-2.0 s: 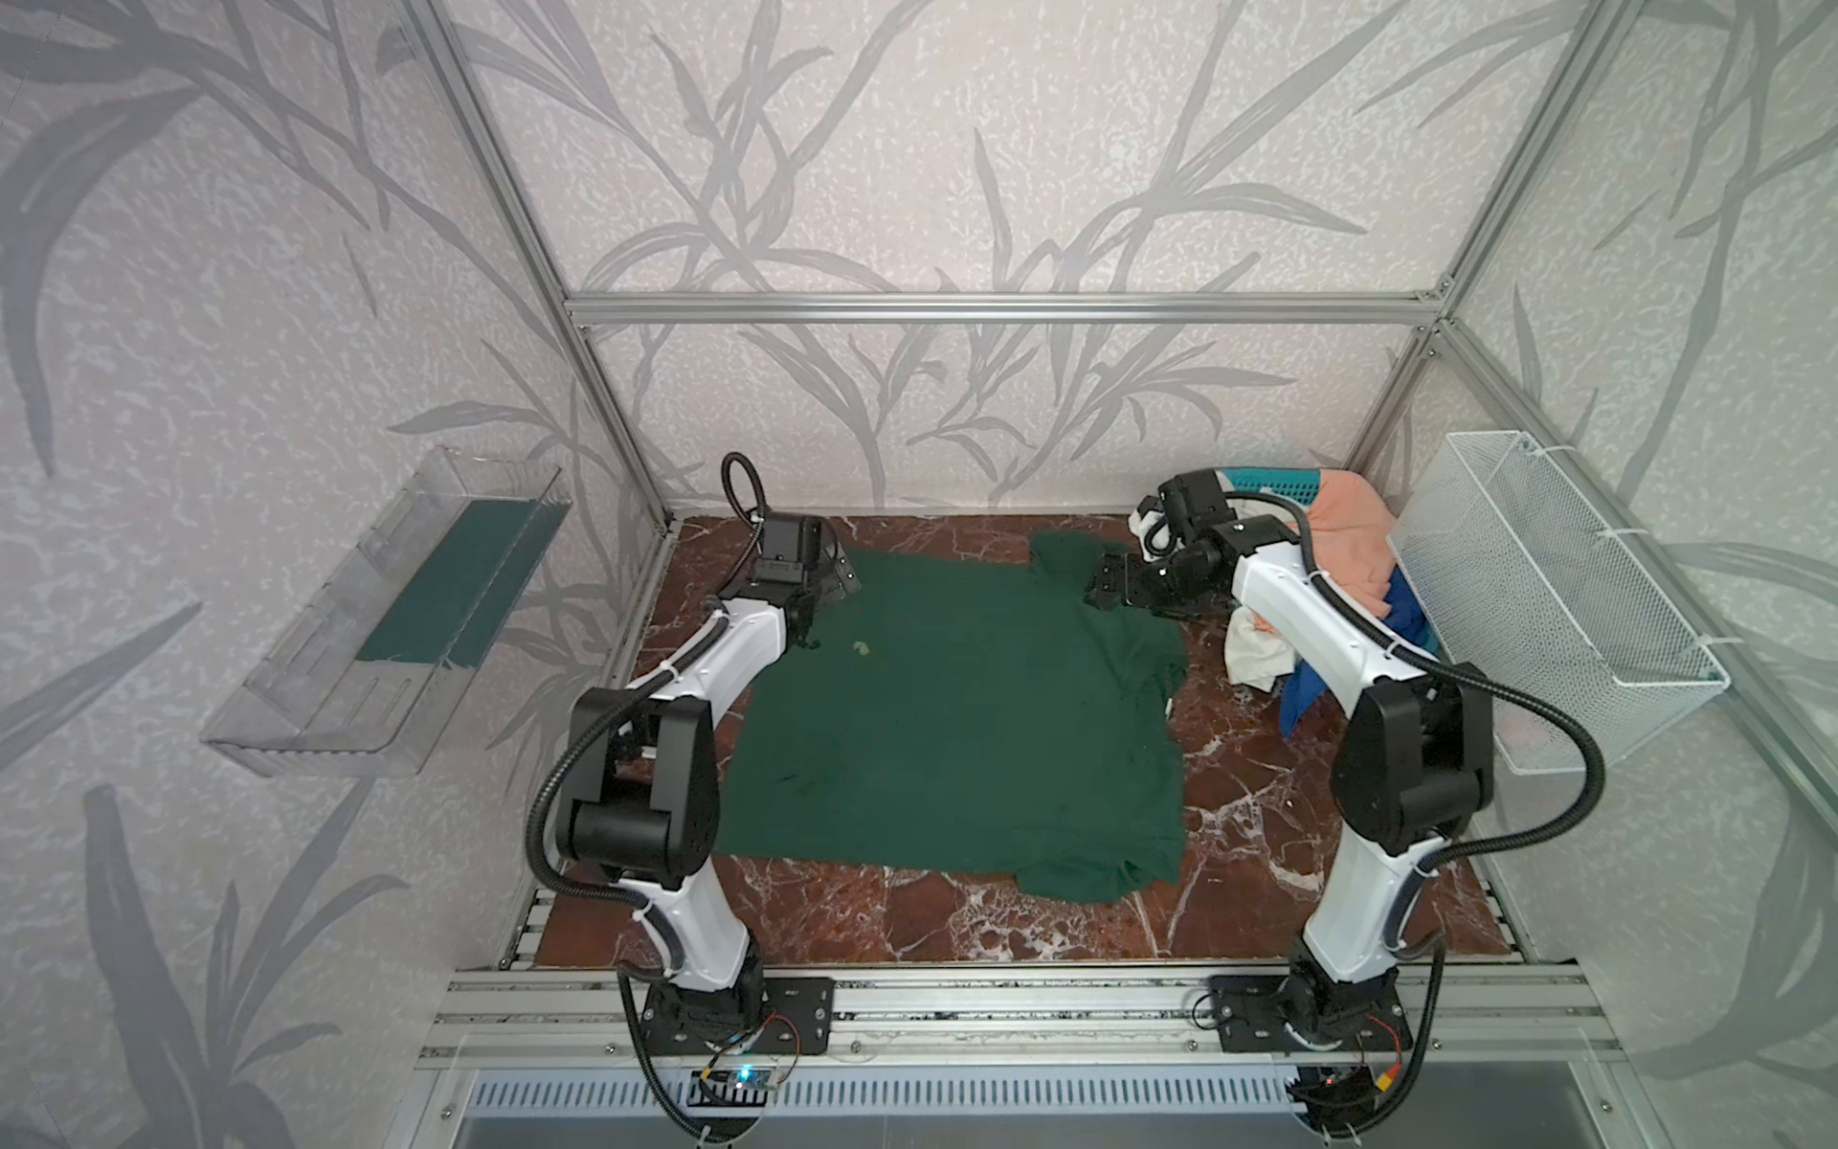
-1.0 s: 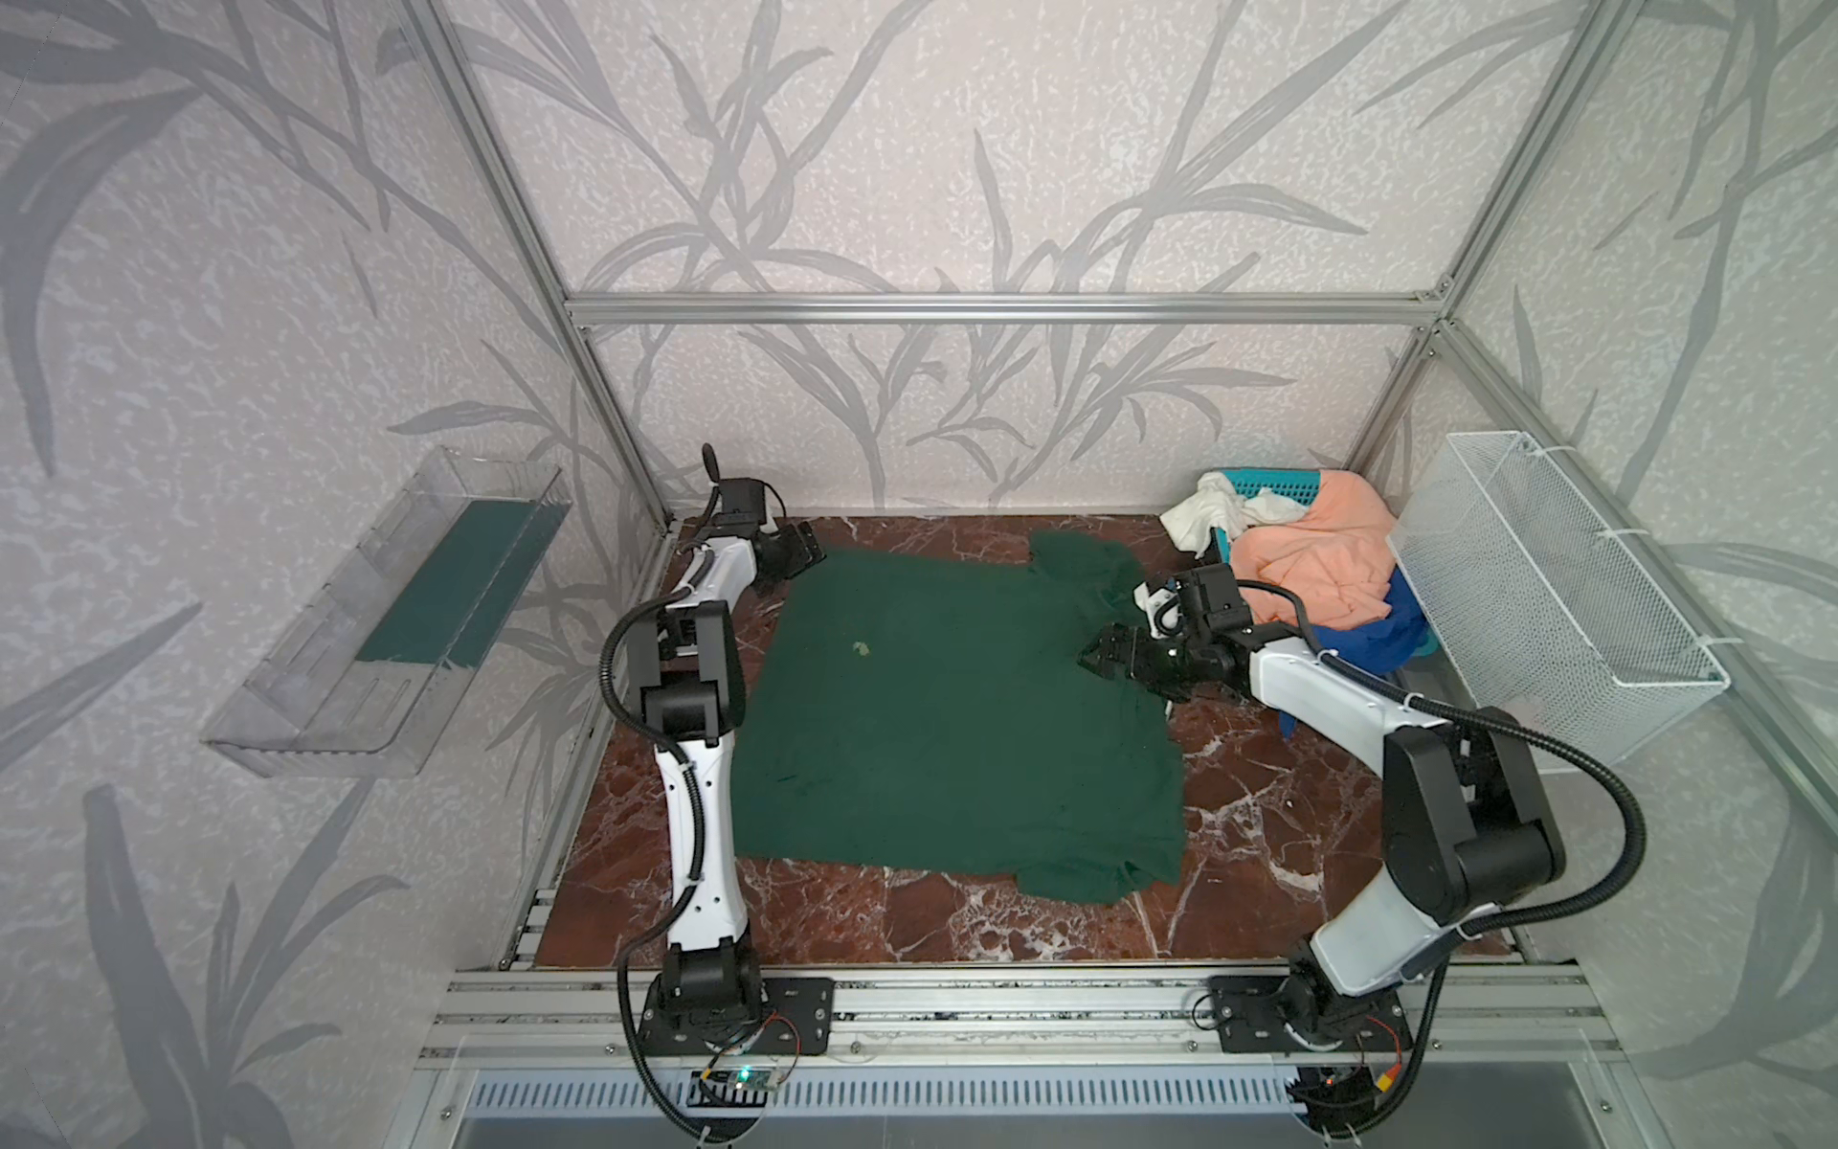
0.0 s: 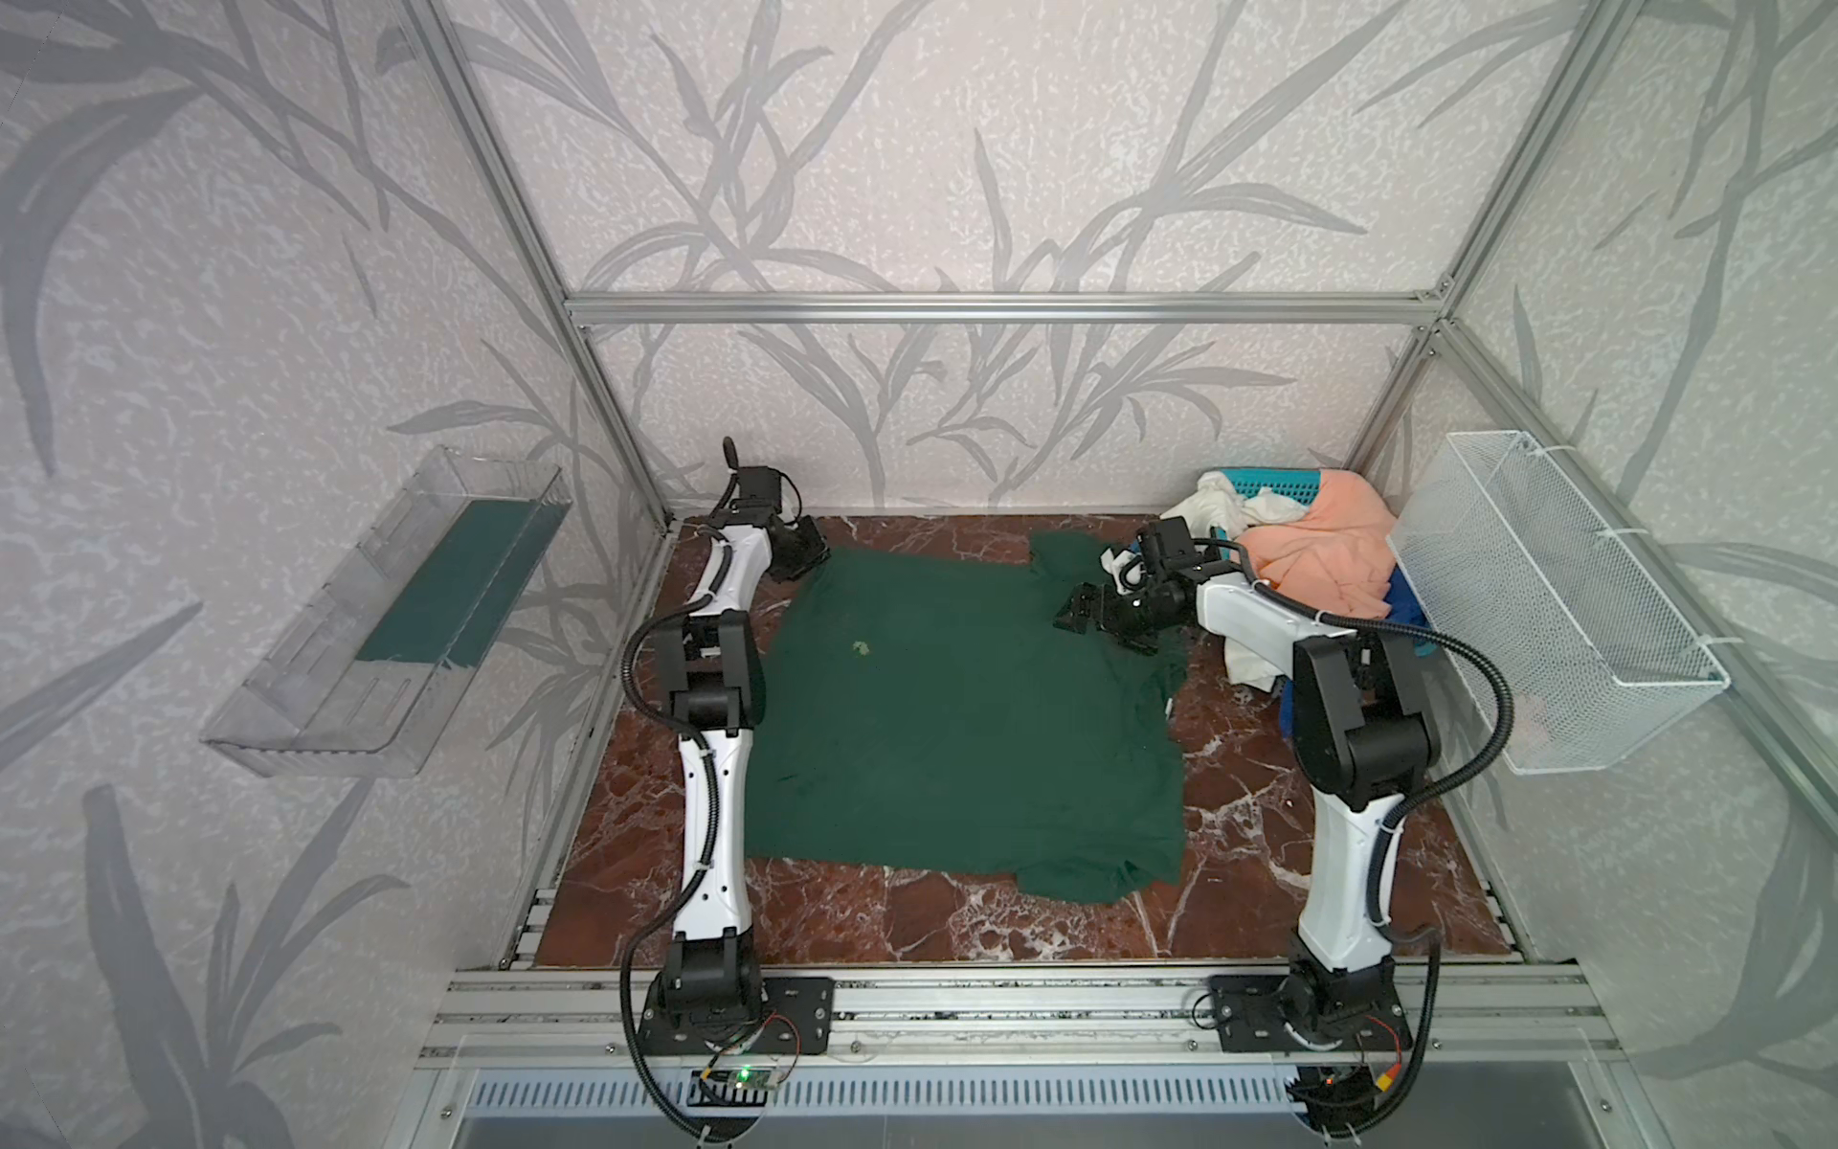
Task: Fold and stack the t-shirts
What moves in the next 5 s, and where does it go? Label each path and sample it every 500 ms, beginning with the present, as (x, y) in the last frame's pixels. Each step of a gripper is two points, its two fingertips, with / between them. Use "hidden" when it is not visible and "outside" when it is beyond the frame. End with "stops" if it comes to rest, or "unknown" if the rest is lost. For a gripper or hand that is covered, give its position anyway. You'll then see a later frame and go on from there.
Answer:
left gripper: (821, 546)/(824, 560) (815, 554)/(814, 566) (799, 561)/(797, 572) (795, 563)/(793, 572) (795, 563)/(793, 572) (793, 560)/(790, 569) (790, 558)/(787, 566) (790, 561)/(787, 569) stops
right gripper: (1077, 589)/(1054, 623) (1068, 548)/(1052, 580) (1068, 534)/(1062, 568) (1084, 536)/(1081, 564) (1097, 541)/(1094, 559) (1104, 540)/(1101, 553) (1109, 535)/(1106, 547) (1114, 530)/(1111, 541) (1124, 541)/(1121, 552) (1132, 569)/(1129, 581) (1138, 586)/(1135, 597)

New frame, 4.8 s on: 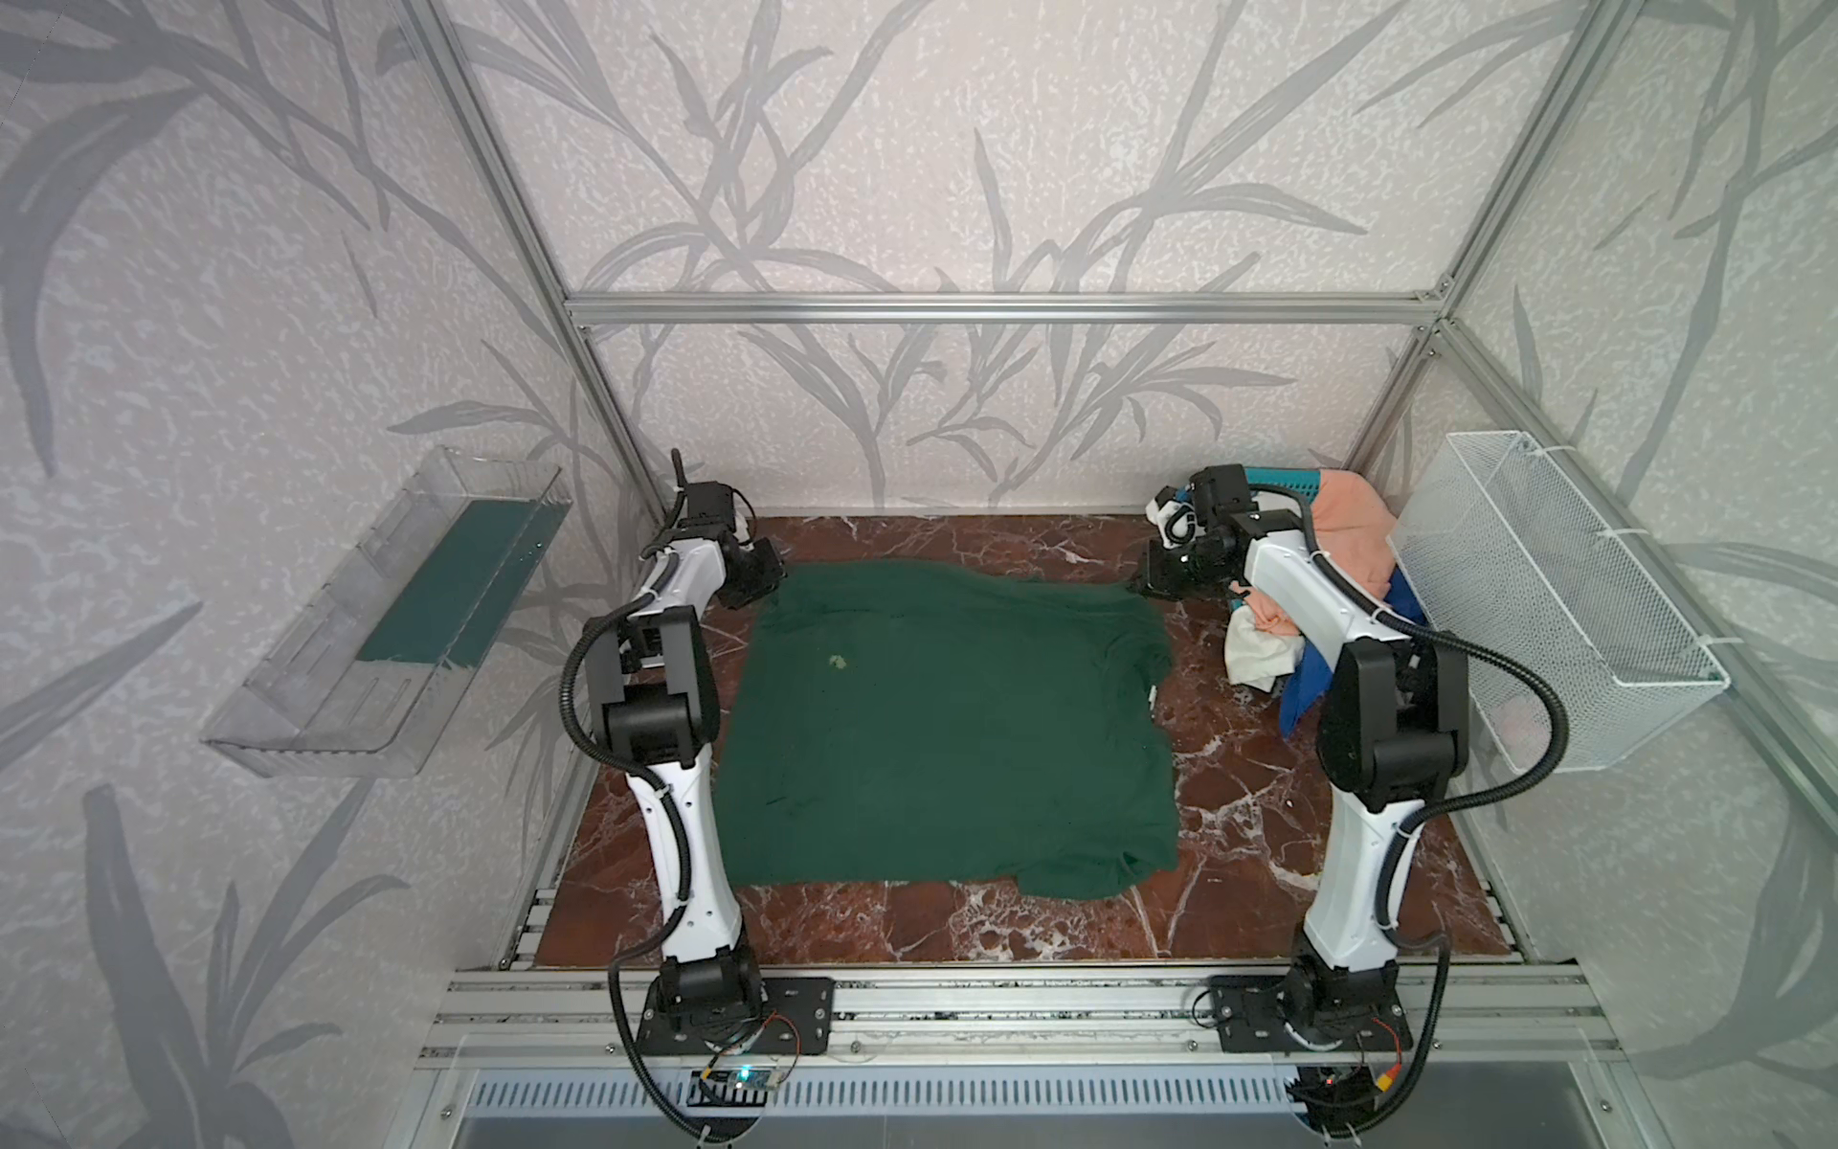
right gripper: (1137, 580)/(1134, 592) (1140, 595)/(1137, 606) (1140, 618)/(1137, 630) (1138, 633)/(1135, 644) (1137, 635)/(1134, 646) (1137, 633)/(1134, 644) (1136, 629)/(1133, 640) (1132, 620)/(1130, 632) (1127, 616)/(1125, 627) (1128, 620)/(1125, 631) (1134, 631)/(1131, 643)

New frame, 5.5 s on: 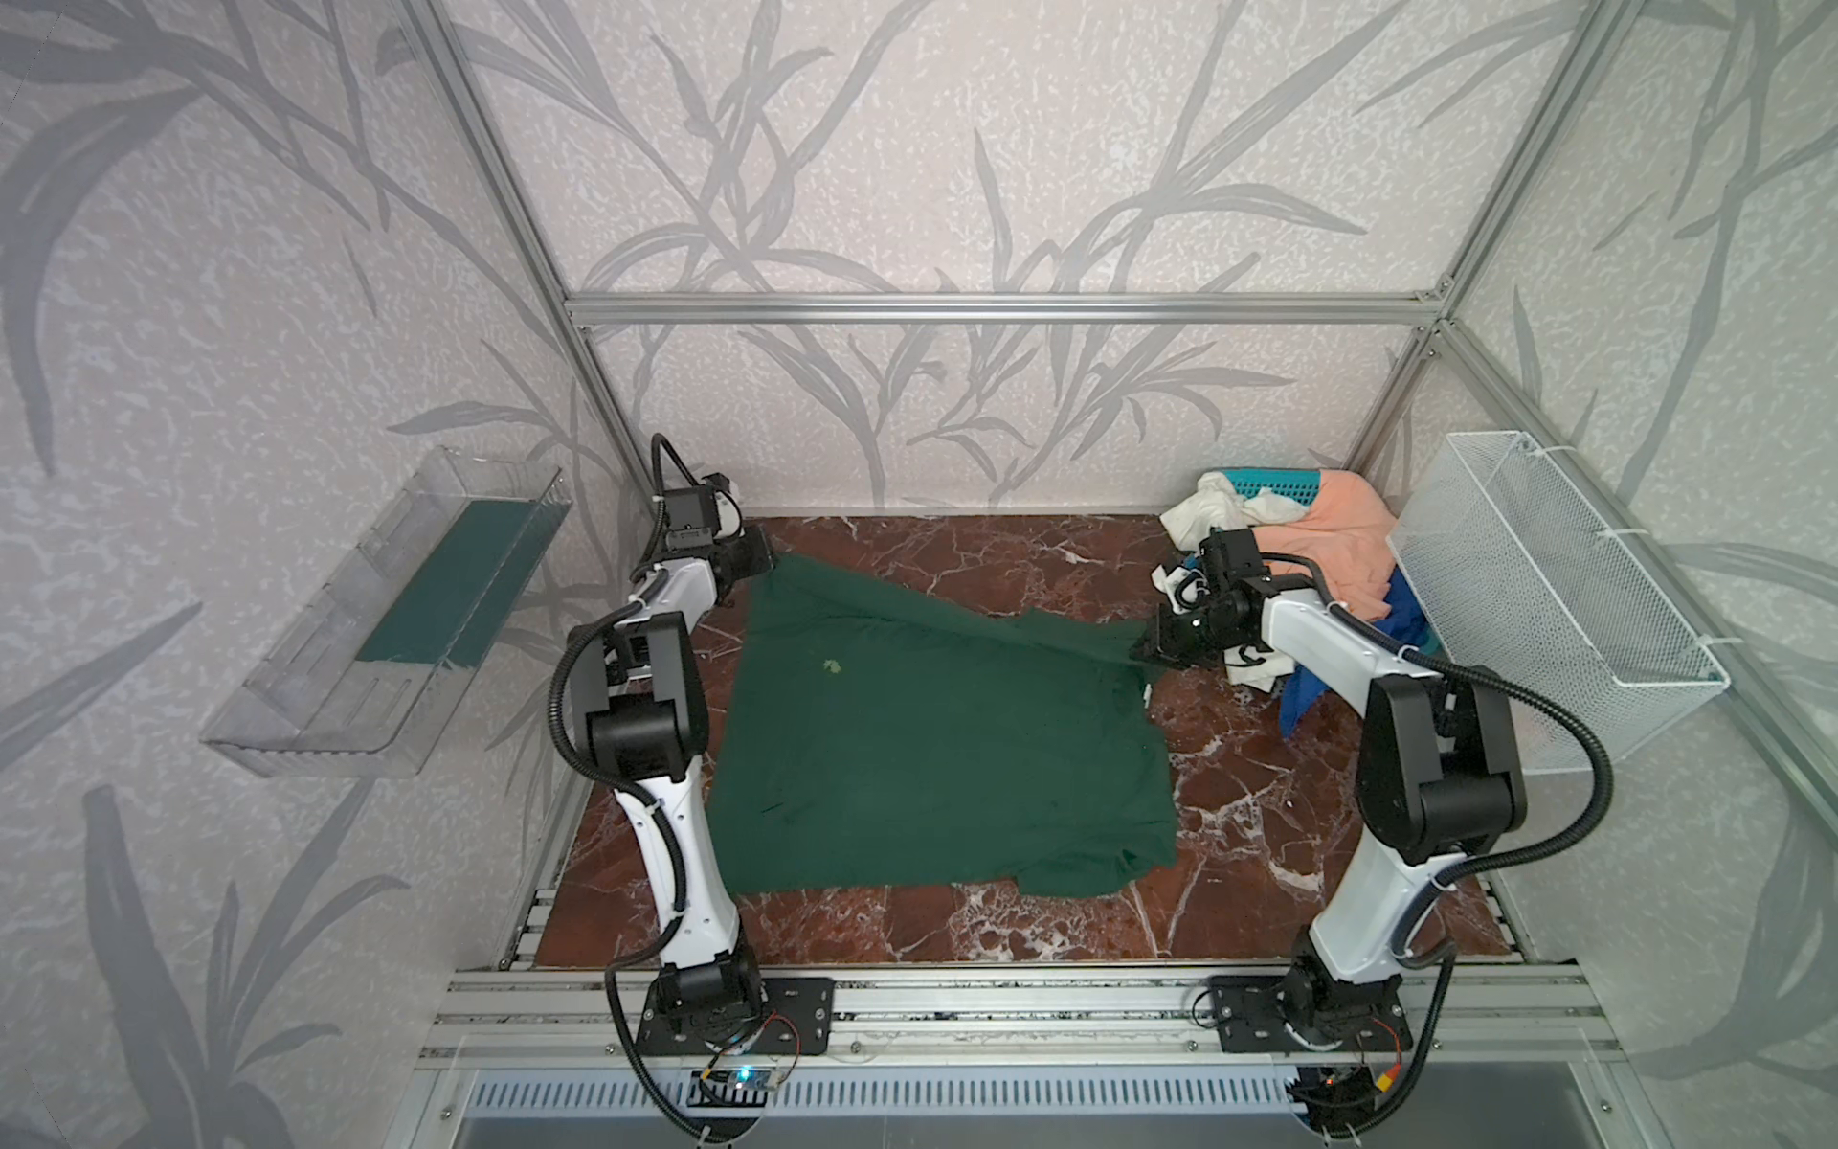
left gripper: (773, 549)/(773, 560) (773, 556)/(773, 567) (755, 583)/(755, 595) (767, 615)/(770, 629) (784, 603)/(795, 643) (784, 599)/(802, 639) (784, 599)/(802, 634) (782, 606)/(795, 632) (786, 618)/(791, 632) (786, 627)/(789, 639) (784, 638)/(787, 650)
right gripper: (1140, 643)/(1137, 655) (1141, 646)/(1139, 658) (1146, 658)/(1143, 669) (1149, 672)/(1146, 684) (1157, 661)/(1137, 698) (1090, 616)/(1076, 653) (1021, 606)/(1017, 641) (1015, 617)/(1020, 641) (1019, 629)/(1024, 645) (1019, 646)/(1024, 661) (1017, 670)/(1023, 685)

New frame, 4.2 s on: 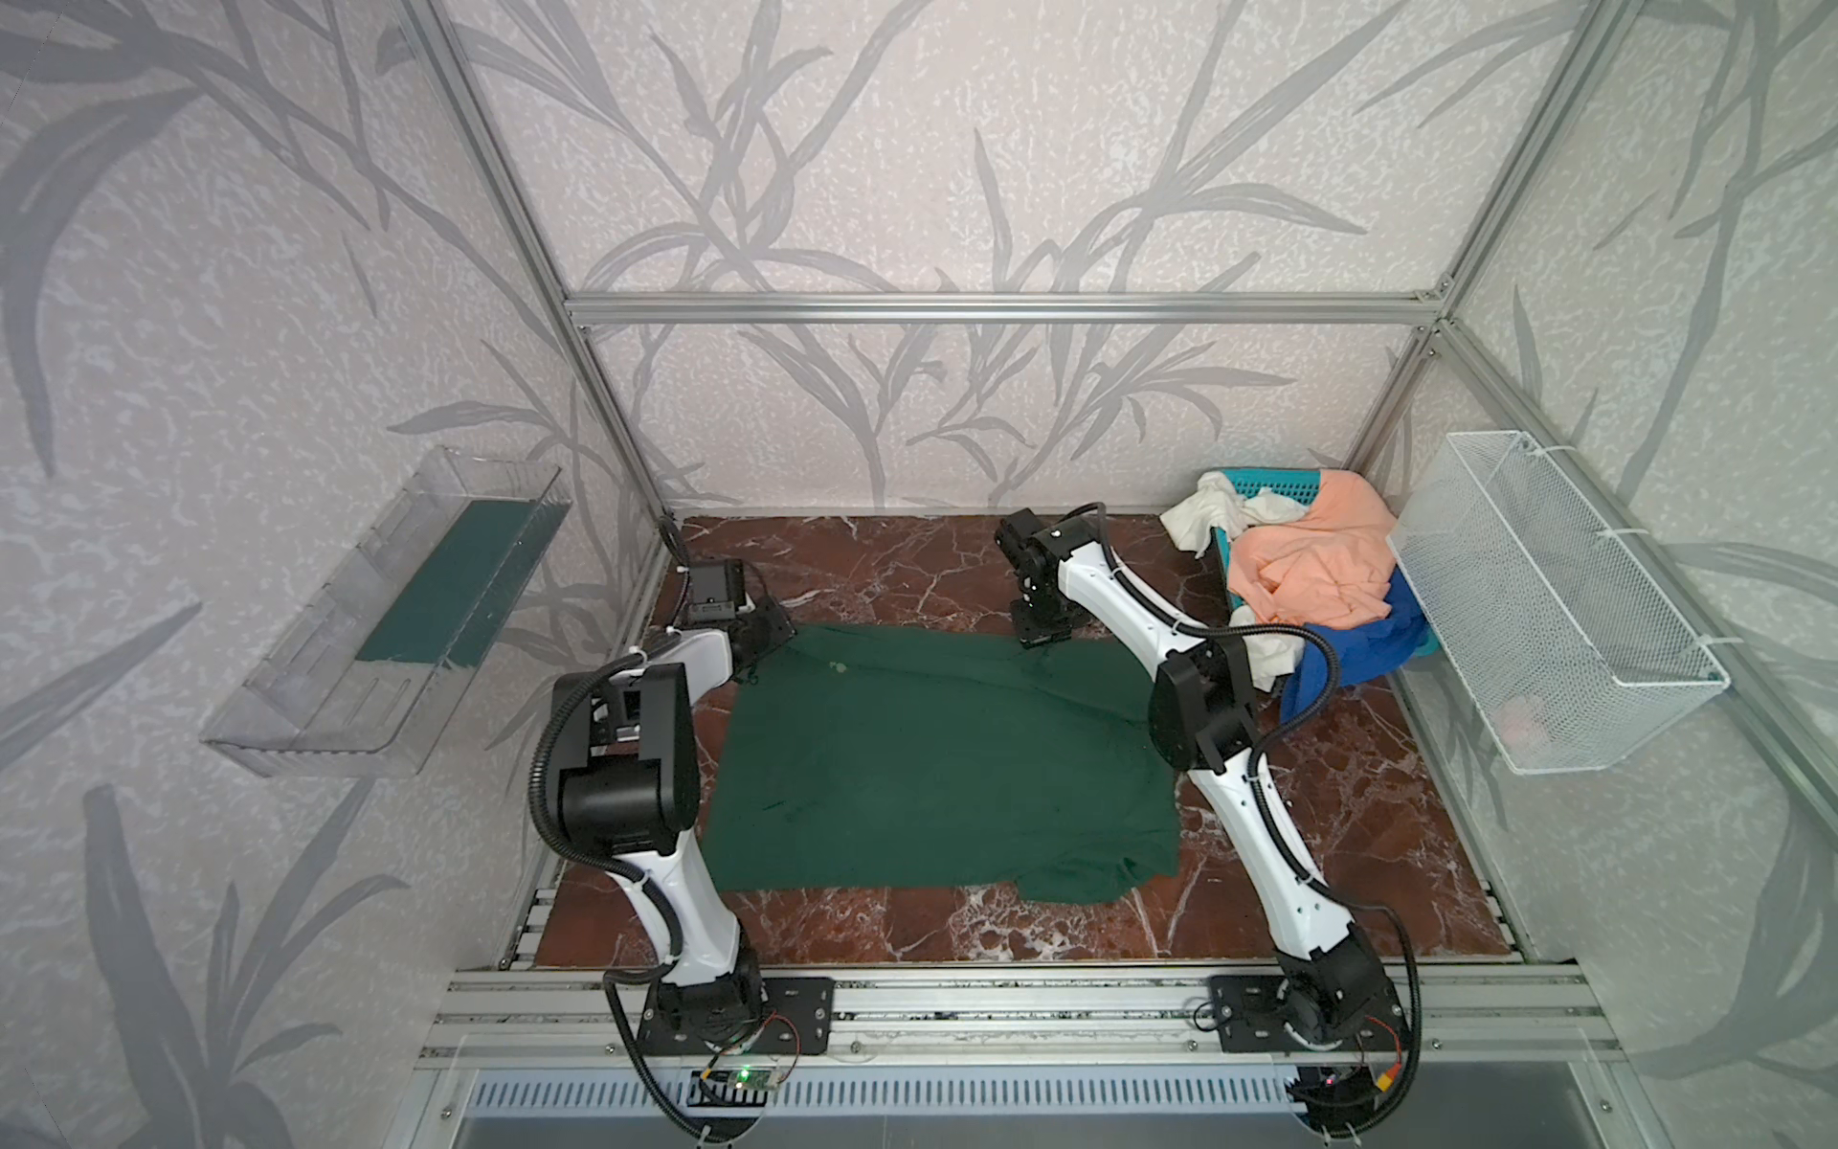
left gripper: (787, 620)/(790, 632) (785, 632)/(788, 643) (781, 640)/(787, 656) (769, 637)/(787, 669) (764, 632)/(786, 670) (764, 632)/(784, 672) (770, 632)/(793, 672) (773, 632)/(795, 672) (775, 635)/(798, 675) (770, 632)/(793, 672) (801, 623)/(818, 664)
right gripper: (1020, 632)/(1025, 646) (1018, 656)/(1024, 670) (1014, 684)/(1020, 700) (1010, 712)/(1016, 738) (1048, 669)/(1053, 715) (1088, 623)/(1077, 669) (1086, 603)/(1065, 643) (1080, 632)/(1071, 652) (1083, 675)/(1080, 689) (1091, 710)/(1091, 724) (1106, 750)/(1111, 767)

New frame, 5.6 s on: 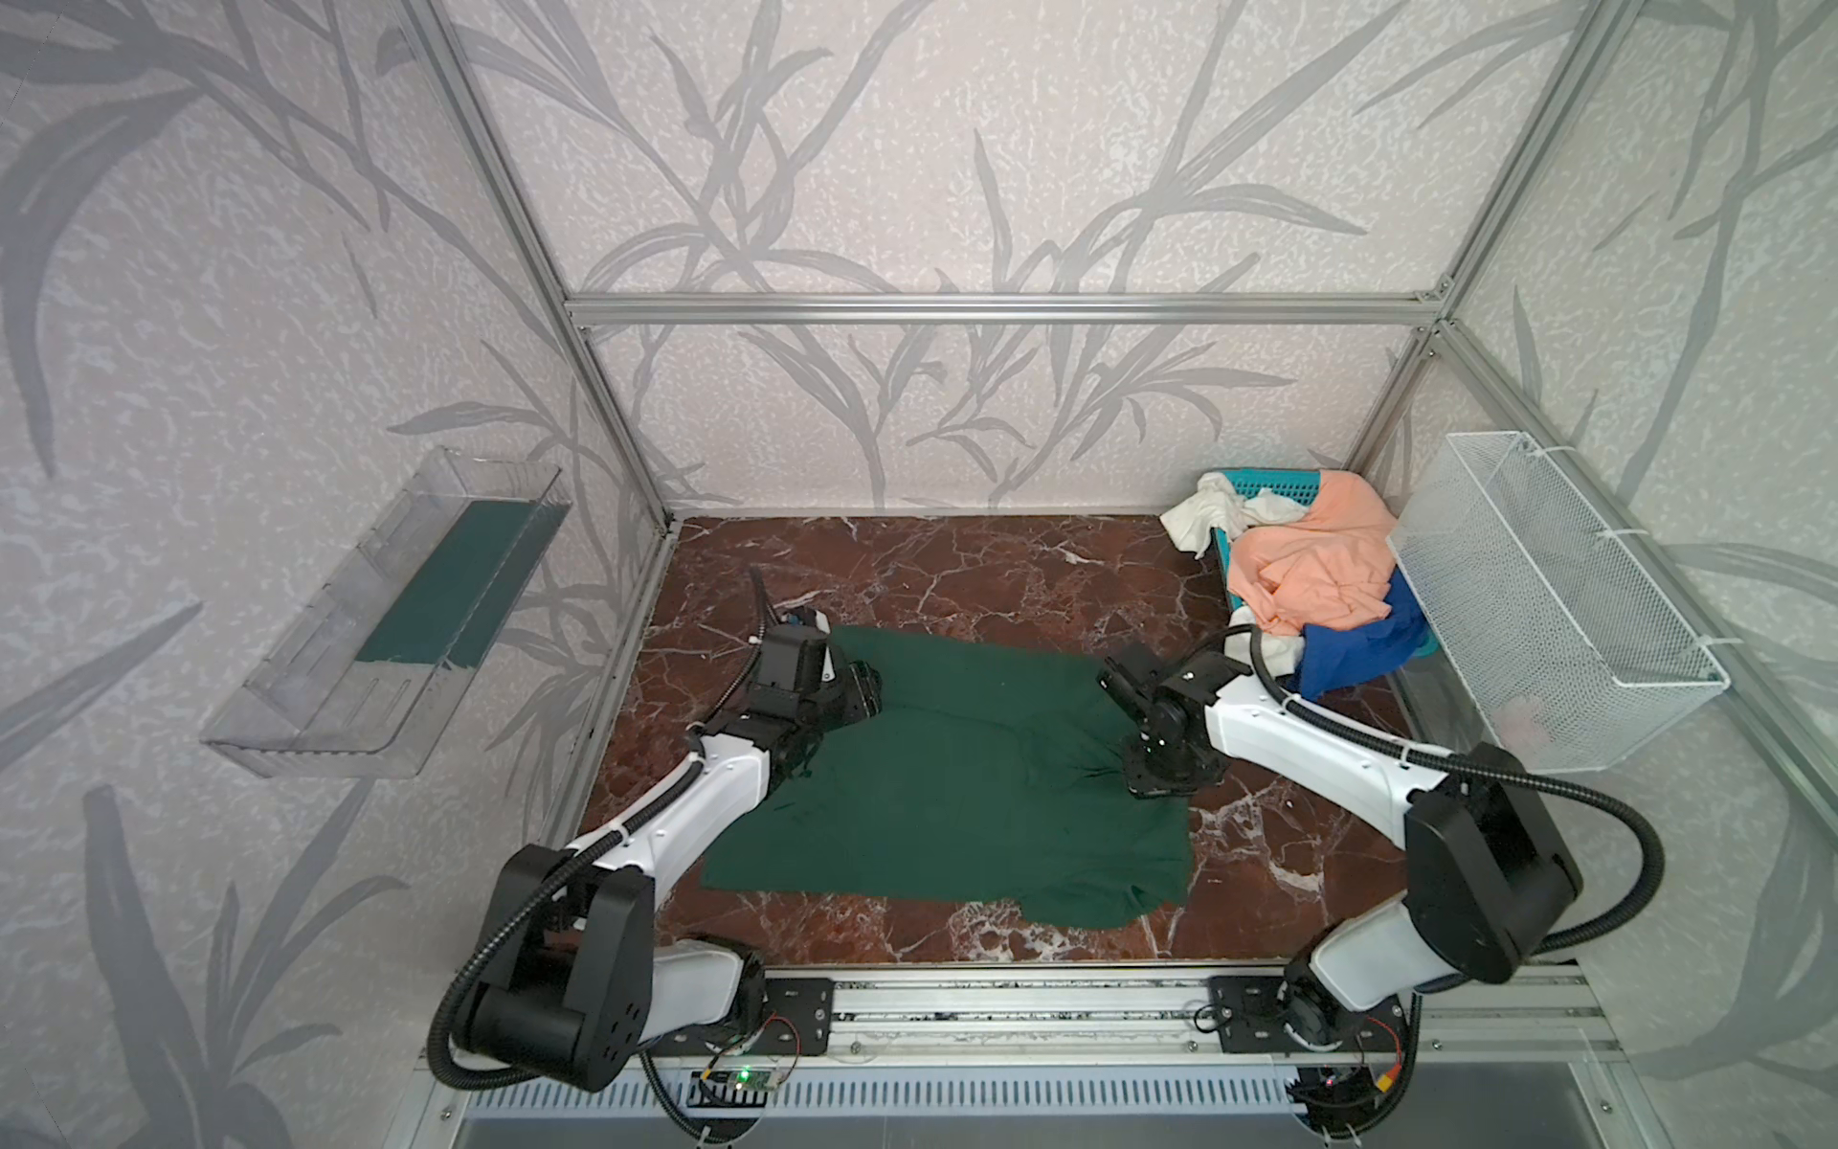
left gripper: (870, 666)/(879, 710) (863, 686)/(873, 729) (855, 695)/(866, 736) (847, 690)/(858, 727) (847, 693)/(856, 728) stops
right gripper: (1129, 776)/(1131, 796) (1118, 725)/(1121, 758) (1111, 681)/(1113, 721) (1121, 658)/(1120, 697) (1156, 681)/(1153, 714) (1152, 681)/(1149, 704) (1152, 670)/(1149, 689) (1154, 661)/(1151, 678) (1160, 655)/(1157, 672) (1166, 655)/(1166, 672) (1166, 635)/(1163, 652)

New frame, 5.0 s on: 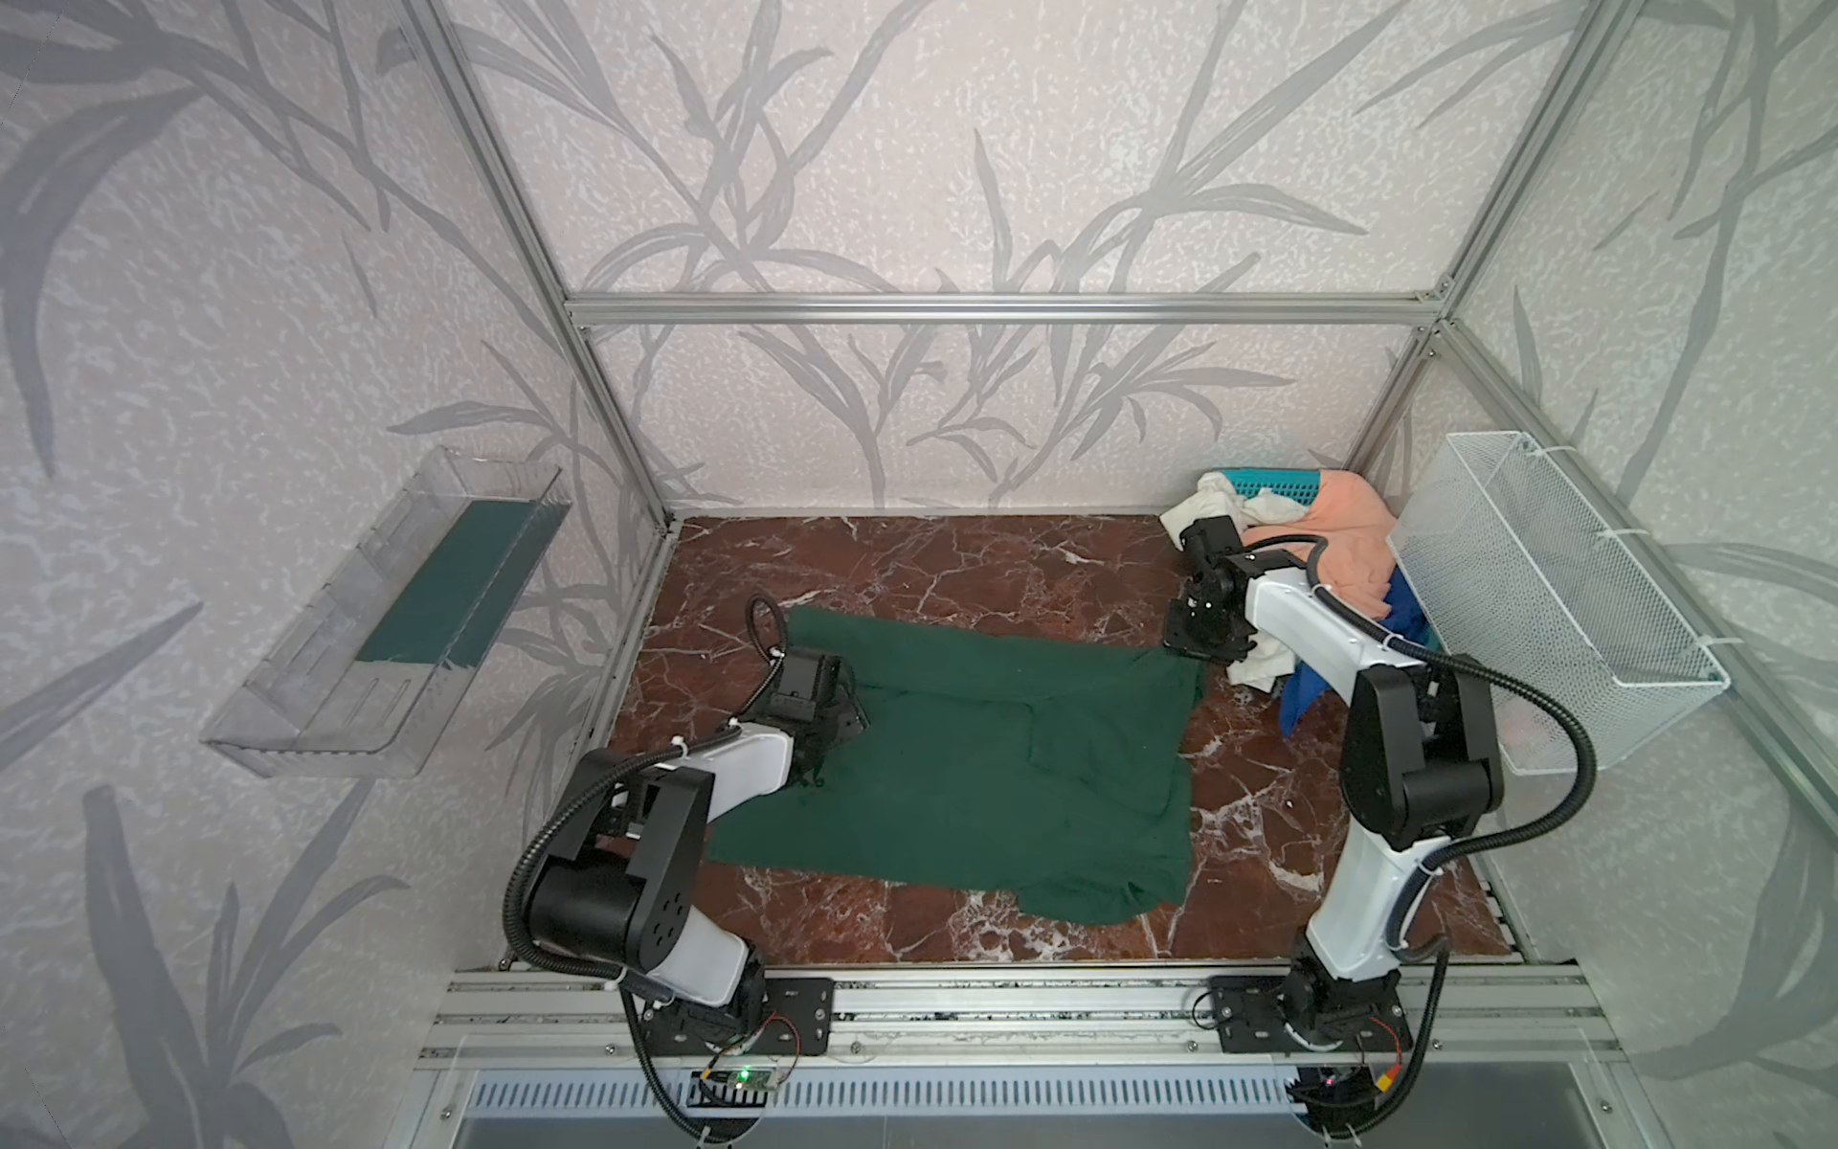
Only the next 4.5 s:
dark green t-shirt: (962, 761) (962, 761) (964, 751) (971, 722) stops
left gripper: (853, 704)/(859, 735) (853, 704)/(859, 735) (857, 692)/(863, 724) (856, 665)/(864, 701) (832, 664)/(849, 706) (813, 698)/(836, 747) (818, 726)/(834, 771) (813, 753)/(824, 793) (808, 792)/(814, 828) (807, 810)/(808, 836)
right gripper: (1166, 635)/(1163, 652) (1158, 635)/(1155, 655) (1149, 622)/(1146, 643) (1135, 575)/(1132, 605) (1142, 574)/(1132, 617) (1180, 649)/(1160, 692) (1184, 721)/(1163, 763) (1180, 767)/(1154, 804) (1145, 798)/(1124, 833) (1139, 811)/(1129, 837)

